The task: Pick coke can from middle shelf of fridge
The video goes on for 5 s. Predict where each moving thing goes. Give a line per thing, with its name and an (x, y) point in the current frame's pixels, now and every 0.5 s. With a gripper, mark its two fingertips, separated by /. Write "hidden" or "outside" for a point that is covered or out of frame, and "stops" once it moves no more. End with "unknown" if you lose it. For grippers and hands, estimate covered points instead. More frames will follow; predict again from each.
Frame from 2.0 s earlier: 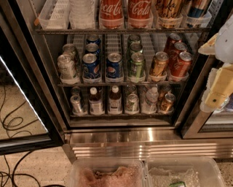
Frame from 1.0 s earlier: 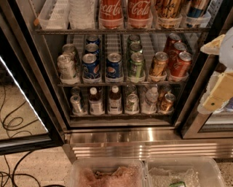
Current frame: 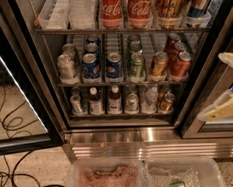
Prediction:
robot gripper with yellow fingers: (198, 117)/(219, 55) (185, 121)/(213, 63) (175, 127)/(208, 74) (168, 133)/(204, 85) (165, 136)/(205, 96) (172, 132)/(219, 103) (174, 131)/(223, 105) (167, 128)/(215, 105) (160, 122)/(208, 101) (159, 121)/(207, 102) (157, 119)/(205, 101)

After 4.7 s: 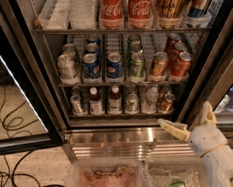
robot gripper with yellow fingers: (159, 121)/(207, 102) (157, 118)/(204, 101) (154, 115)/(201, 100) (152, 111)/(198, 95) (152, 109)/(197, 93) (156, 105)/(192, 93) (156, 100)/(191, 89) (156, 93)/(192, 84) (156, 86)/(192, 79) (160, 82)/(193, 76) (162, 80)/(189, 75)

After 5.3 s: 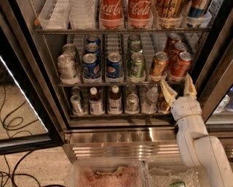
robot gripper with yellow fingers: (162, 80)/(188, 75) (160, 78)/(189, 73) (159, 76)/(190, 71) (159, 74)/(191, 70) (163, 70)/(197, 68) (165, 69)/(196, 68) (168, 69)/(196, 67) (168, 69)/(196, 67) (167, 68)/(196, 67) (168, 67)/(194, 66) (167, 65)/(191, 64)

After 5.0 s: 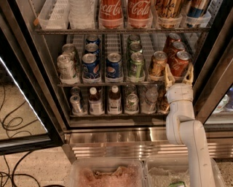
robot gripper with yellow fingers: (167, 65)/(191, 64) (167, 64)/(190, 63) (167, 64)/(190, 63) (168, 64)/(190, 63) (169, 64)/(190, 62) (170, 64)/(190, 62) (171, 64)/(190, 62) (171, 62)/(191, 61) (172, 61)/(191, 60) stops

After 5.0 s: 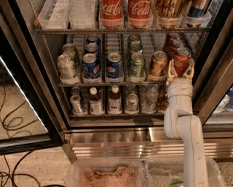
robot gripper with yellow fingers: (172, 60)/(192, 59) (172, 60)/(192, 59) (171, 60)/(190, 58) (169, 59)/(189, 58) (170, 59)/(190, 58) (171, 59)/(190, 59) (171, 60)/(190, 60) (171, 59)/(190, 59) (169, 58)/(188, 57) stops

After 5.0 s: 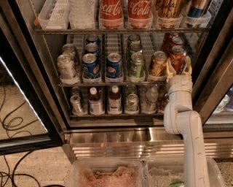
red Coca-Cola can: (177, 60) (178, 61) (178, 62) (178, 62) (178, 62) (180, 57) (182, 50) (185, 49) (192, 51) (199, 68) (210, 85)
red Coca-Cola can: (174, 50) (175, 51) (175, 52) (175, 52) (175, 52) (175, 53) (175, 53) (176, 53) (176, 56) (178, 61) (181, 66)
red Coca-Cola can: (169, 41) (170, 42) (171, 43) (171, 43) (171, 43) (171, 43) (171, 43) (171, 44) (172, 46) (174, 50) (176, 56)
robot gripper with yellow fingers: (169, 58)/(187, 57) (169, 58)/(189, 57) (169, 57)/(189, 56) (169, 57)/(189, 56) (169, 57)/(189, 56) (169, 50)/(191, 49) (171, 43)/(194, 42) (174, 41)/(197, 40) (180, 46)/(205, 44) (187, 63)/(213, 58) (198, 81)/(224, 74)

